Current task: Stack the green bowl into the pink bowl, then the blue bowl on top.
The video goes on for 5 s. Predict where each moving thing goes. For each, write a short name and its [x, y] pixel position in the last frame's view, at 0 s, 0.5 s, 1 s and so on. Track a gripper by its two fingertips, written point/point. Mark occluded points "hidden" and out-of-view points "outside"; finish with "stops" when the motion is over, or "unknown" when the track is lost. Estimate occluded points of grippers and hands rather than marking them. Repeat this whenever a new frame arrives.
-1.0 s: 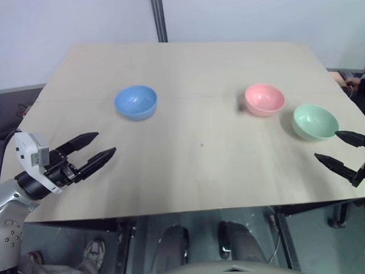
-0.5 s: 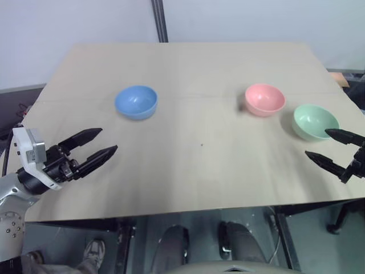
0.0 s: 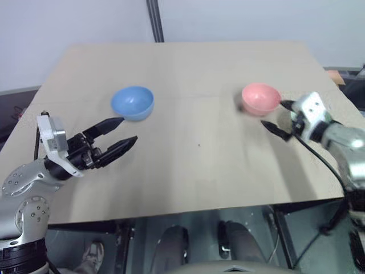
pink bowl: [261, 99] [272, 98] [229, 116] [211, 125] [211, 128] [210, 128] [213, 128] stops
green bowl: [313, 122] [314, 121] [315, 121] [315, 121] [313, 121] [305, 101] [209, 125] [212, 125] [215, 124] [216, 124] [220, 124]
blue bowl: [133, 103] [133, 103] [133, 103] [135, 102] [133, 103] [132, 103] [136, 102] [136, 101] [134, 94] [173, 88] [217, 116]
left gripper: [124, 118]/[137, 137] [128, 128]/[141, 148] [129, 129]/[141, 151] [133, 126]/[144, 147] [141, 128]/[151, 150] [140, 128]/[150, 148] [125, 115]/[143, 128] [133, 109]/[143, 118] [140, 103]/[144, 108] [181, 106]/[185, 111] [219, 103]/[217, 136]
right gripper: [279, 102]/[261, 120] [262, 107]/[255, 113] [227, 130]/[221, 135] [223, 124]/[220, 139] [298, 119]/[286, 125] [289, 111]/[280, 114] [202, 128]/[198, 143] [214, 114]/[204, 132] [227, 101]/[213, 122] [238, 104]/[223, 124] [271, 98]/[252, 114]

